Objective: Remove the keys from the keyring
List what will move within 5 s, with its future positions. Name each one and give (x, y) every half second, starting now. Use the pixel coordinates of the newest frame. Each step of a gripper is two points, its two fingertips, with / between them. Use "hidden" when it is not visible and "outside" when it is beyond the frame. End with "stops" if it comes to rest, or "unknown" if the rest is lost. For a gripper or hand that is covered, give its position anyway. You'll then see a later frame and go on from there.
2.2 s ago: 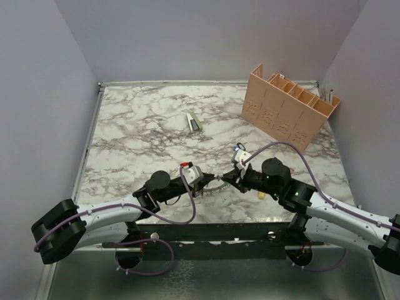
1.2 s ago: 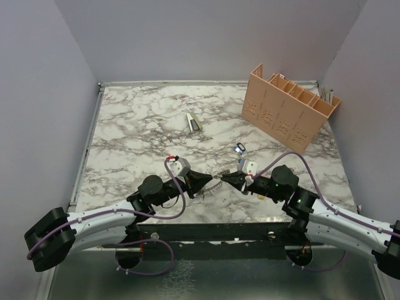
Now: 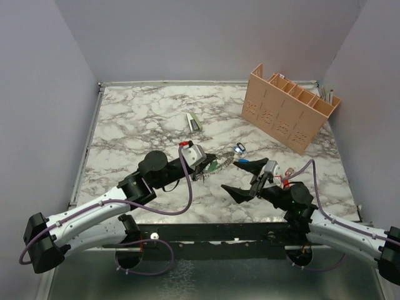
large metal keyring with green-tagged keys: (214, 166) (217, 164) (220, 167) (222, 171) (223, 177) (224, 182) (224, 181) (226, 181) (229, 179) (228, 181) (220, 190)
robot's left gripper: (216, 156)/(216, 156) (221, 164)/(221, 164) (223, 170)/(223, 170) (225, 174)/(225, 174) (224, 174)/(224, 174) (223, 175)/(223, 175) (223, 175)/(223, 175) (224, 179)/(224, 179) (226, 182)/(226, 182) (225, 180)/(225, 180) (220, 180)/(220, 180)
robot's right gripper: (222, 184)/(233, 162) (219, 181)/(230, 160) (217, 181)/(226, 162) (218, 179)/(224, 166) (225, 175)/(225, 175) (221, 180)/(221, 179) (225, 178)/(225, 177) (229, 179)/(229, 178) (230, 180)/(231, 179) (230, 180)/(230, 180) (227, 182)/(227, 181)

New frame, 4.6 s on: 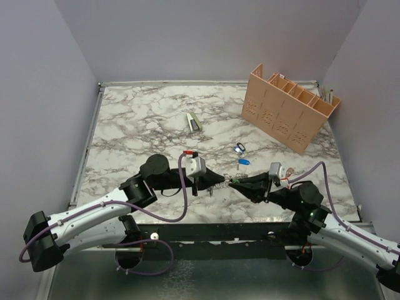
large metal keyring with green-tagged keys: (227, 182) (219, 188) (217, 184) (218, 190) (218, 197) stops
robot's left gripper: (225, 179)/(225, 179) (218, 180)/(218, 180) (212, 174)/(216, 182) (209, 168)/(214, 179) (219, 178)/(221, 187) (221, 185)/(222, 192) (222, 189)/(222, 189) (220, 189)/(220, 189) (219, 191)/(219, 191) (220, 191)/(220, 191) (222, 193)/(222, 193)
robot's right gripper: (230, 180)/(230, 179) (226, 182)/(226, 181) (224, 176)/(224, 176) (222, 182)/(223, 181) (223, 185)/(223, 184) (222, 187)/(222, 186) (223, 187)/(223, 186) (227, 188)/(227, 188) (224, 189)/(224, 189) stops

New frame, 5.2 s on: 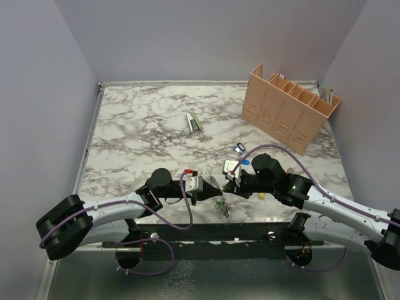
large metal keyring with green-tagged keys: (219, 197) (220, 194) (222, 196) (220, 196) (219, 197) (220, 199) (224, 200) (227, 198) (228, 196) (230, 193) (228, 193)
robot's left gripper: (223, 193)/(223, 193) (225, 192)/(225, 192) (226, 193)/(226, 193) (224, 194)/(224, 194) (223, 194)/(223, 194) (222, 194)/(222, 194) (224, 197)/(224, 197) (227, 195)/(227, 195) (227, 191)/(227, 191) (225, 189)/(225, 190) (220, 184)/(221, 194)

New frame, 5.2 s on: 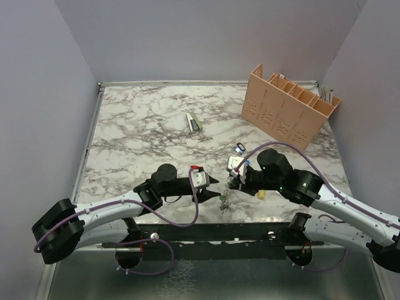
large metal keyring with green-tagged keys: (227, 193) (223, 192) (224, 193) (223, 192) (221, 193) (219, 195) (219, 197) (221, 199) stops
robot's left gripper: (219, 183)/(221, 193) (223, 181)/(224, 191) (225, 181)/(226, 188) (227, 186)/(227, 186) (221, 187)/(221, 187) (221, 191)/(221, 191) (221, 192)/(221, 192) (221, 195)/(221, 195) (223, 196)/(223, 196) (224, 196)/(224, 196) (226, 197)/(226, 197)

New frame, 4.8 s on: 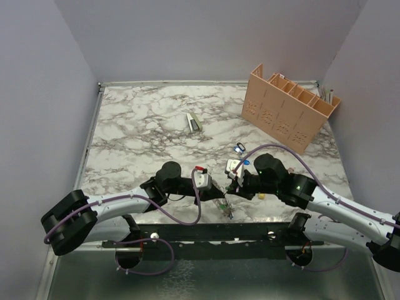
large metal keyring with green-tagged keys: (223, 199) (224, 199) (224, 194) (221, 194) (219, 195) (216, 192) (215, 190) (212, 191) (211, 191) stops
robot's left gripper: (225, 196)/(225, 196) (226, 195)/(226, 195) (226, 189)/(226, 189) (223, 190)/(223, 190) (220, 192)/(220, 192) (217, 185)/(217, 185) (217, 182)/(217, 182) (214, 184)/(214, 184) (213, 185)/(213, 185) (213, 185)/(213, 185) (211, 180)/(212, 183)
robot's right gripper: (227, 190)/(227, 190) (228, 191)/(228, 190) (229, 188)/(229, 187) (230, 190)/(230, 190) (228, 189)/(228, 189) (225, 187)/(225, 186) (223, 188)/(224, 188) (220, 192)/(221, 192) (216, 194)/(216, 194) (211, 196)/(211, 196) (217, 189)/(218, 189)

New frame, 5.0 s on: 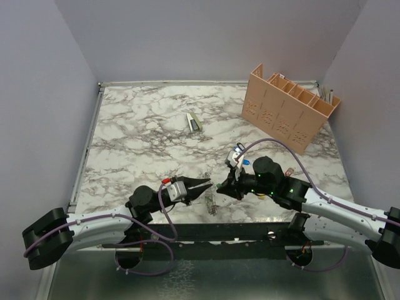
large metal keyring with green-tagged keys: (210, 194) (225, 193) (219, 194) (218, 194) (218, 193) (220, 191) (224, 188) (224, 190) (226, 194) stops
robot's left gripper: (211, 180)/(213, 183) (209, 175)/(214, 186) (217, 182)/(220, 190) (219, 182)/(221, 190) (216, 176)/(219, 187) (214, 176)/(219, 187) (216, 177)/(220, 188) (219, 176)/(222, 189) (221, 178)/(223, 192) (223, 185)/(223, 195) (221, 187)/(221, 193)
robot's right gripper: (217, 189)/(217, 189) (223, 188)/(223, 187) (222, 189)/(222, 188) (222, 190)/(222, 189) (223, 185)/(224, 184) (223, 185)/(223, 184) (223, 183)/(223, 183) (223, 185)/(224, 184) (223, 190)/(224, 189) stops

